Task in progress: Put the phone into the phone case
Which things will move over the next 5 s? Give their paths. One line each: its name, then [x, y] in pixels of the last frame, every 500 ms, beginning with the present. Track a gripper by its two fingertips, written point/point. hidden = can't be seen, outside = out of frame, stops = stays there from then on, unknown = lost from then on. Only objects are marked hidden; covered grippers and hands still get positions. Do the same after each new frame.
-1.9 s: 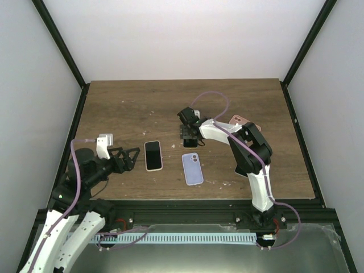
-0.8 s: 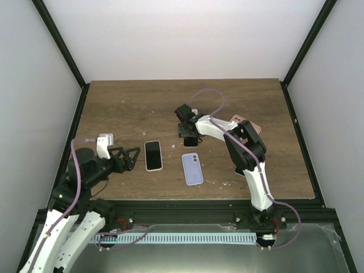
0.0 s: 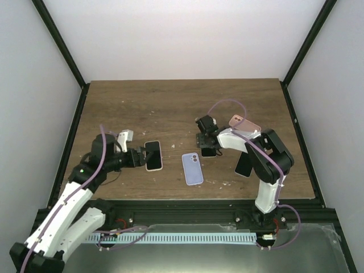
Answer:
black smartphone: [208, 143] [212, 151] [212, 154] [204, 159] [196, 164] [192, 167] stops
robot's left gripper: [140, 153]/[152, 152] [151, 158]/[161, 155] [151, 161]/[161, 158] stops
robot's right gripper: [201, 141]/[216, 141] [205, 148]/[220, 147] [203, 151]/[218, 150] [189, 159]/[205, 156] [182, 165]/[197, 162] [181, 166]/[197, 163] [182, 165]/[197, 163] stops

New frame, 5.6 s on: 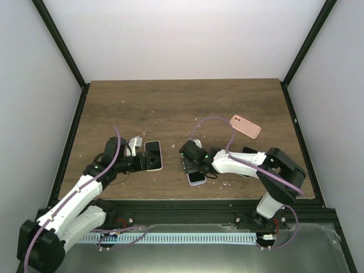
black smartphone: [195, 167] [194, 167] [194, 167] [194, 167] [194, 167] [194, 167] [187, 169] [183, 170] [182, 170] [180, 169] [179, 168]
lavender phone case: [195, 169] [195, 169] [195, 169] [195, 169] [195, 169] [195, 169] [188, 170] [183, 171] [181, 171] stops
robot's left gripper: [149, 161]/[160, 159] [150, 162]/[160, 159] [159, 166]/[168, 163] [162, 164]/[170, 161] [164, 164]/[171, 161] [166, 163]/[174, 160] [167, 163]/[174, 160] [171, 170]/[178, 168] [172, 173]/[177, 171] [172, 176]/[175, 175] [170, 173]/[175, 171]
robot's right gripper: [185, 165]/[202, 161] [188, 163]/[201, 160] [199, 160]/[205, 159] [194, 164]/[198, 163] [198, 161]/[204, 161] [199, 163]/[205, 162] [191, 170]/[195, 169] [189, 168]/[197, 168] [184, 168]/[192, 170] [180, 165]/[187, 167] [181, 164]/[191, 167]

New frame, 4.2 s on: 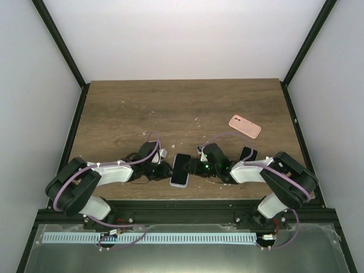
black smartphone: [181, 169] [179, 168] [178, 168] [177, 168] [176, 168] [175, 167] [174, 167] [173, 168] [172, 168] stops
lavender phone case: [180, 171] [179, 170] [178, 169] [177, 169] [176, 169] [175, 169] [174, 169] [173, 169] stops
robot's left gripper: [172, 175]/[176, 173] [172, 176]/[175, 175] [169, 173]/[175, 171] [168, 171]/[174, 169] [169, 173]/[171, 172] [167, 175]/[169, 175] [167, 176]/[168, 175] [165, 176]/[167, 175] stops
robot's right gripper: [182, 167]/[189, 169] [179, 165]/[186, 168] [184, 165]/[193, 167] [178, 165]/[187, 168] [177, 165]/[185, 168] [177, 165]/[186, 168] [174, 163]/[182, 166] [174, 164]/[181, 167] [172, 162]/[179, 166] [171, 168]/[176, 171] [172, 170]/[174, 171]

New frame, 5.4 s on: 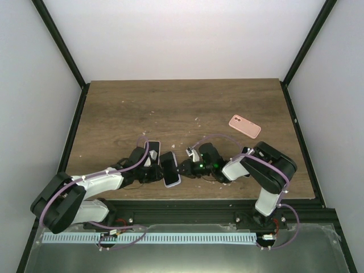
black smartphone: [169, 168] [169, 168] [171, 157] [173, 155] [171, 160] [172, 161] [171, 161] [172, 160] [172, 160] [172, 162] [172, 163]
lavender phone case: [170, 169] [170, 169] [171, 158] [174, 155] [172, 160] stops
robot's left gripper: [162, 175]/[166, 174] [162, 175]/[167, 173] [157, 157]/[165, 154] [163, 152]/[165, 153] [165, 151]/[165, 152] [167, 152]/[166, 153] [167, 152]/[167, 154] [168, 150]/[167, 151] [169, 148]/[168, 149] [169, 147]/[169, 148] [171, 151]/[170, 152]
robot's right gripper: [174, 171]/[176, 172] [174, 171]/[175, 172] [177, 162]/[178, 162] [182, 161]/[182, 160] [180, 165]/[180, 163] [177, 165]/[177, 162] [176, 164]/[176, 163] [177, 162]/[177, 160] [177, 163]/[177, 161] stops

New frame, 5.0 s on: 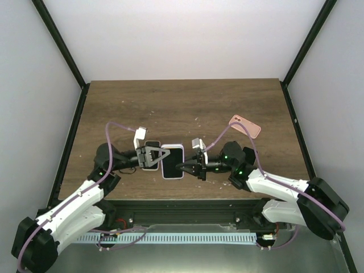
black smartphone: [172, 163] [172, 164] [173, 171] [172, 172] [171, 171] [171, 169] [172, 167] [174, 164] [176, 158] [179, 151] [179, 149]
lavender phone case: [172, 162] [172, 164] [173, 171] [172, 172] [171, 171] [171, 169] [172, 167] [174, 164] [176, 158] [179, 151] [179, 149]
robot's right gripper: [176, 165]/[176, 163] [176, 168]/[176, 165] [174, 161]/[174, 153] [176, 155]/[176, 150] [177, 154]/[178, 153] [177, 161]/[178, 156] [178, 163]/[178, 162] [180, 162]/[180, 160] [180, 160]/[180, 159] [186, 150]/[186, 149] [185, 148]/[185, 147]

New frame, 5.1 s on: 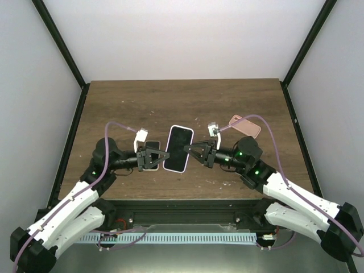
black smartphone: [179, 148] [179, 147] [179, 147] [179, 146] [174, 151] [172, 154] stops
lavender phone case: [179, 148] [179, 147] [179, 147] [179, 146] [174, 151] [172, 154] stops
robot's left gripper: [169, 155]/[170, 155] [170, 154]/[170, 154] [170, 152]/[170, 152] [155, 147]/[167, 149] [141, 146]/[156, 151] [140, 147]/[155, 152] stops
robot's right gripper: [185, 148]/[185, 147] [181, 150]/[182, 149] [182, 149]/[182, 148] [184, 143]/[185, 142] [176, 153]/[177, 153] [172, 153]/[174, 154] [175, 150]/[183, 152] [190, 142]/[208, 146] [227, 136]/[246, 145] [232, 127]/[246, 129] [235, 125]/[247, 125]

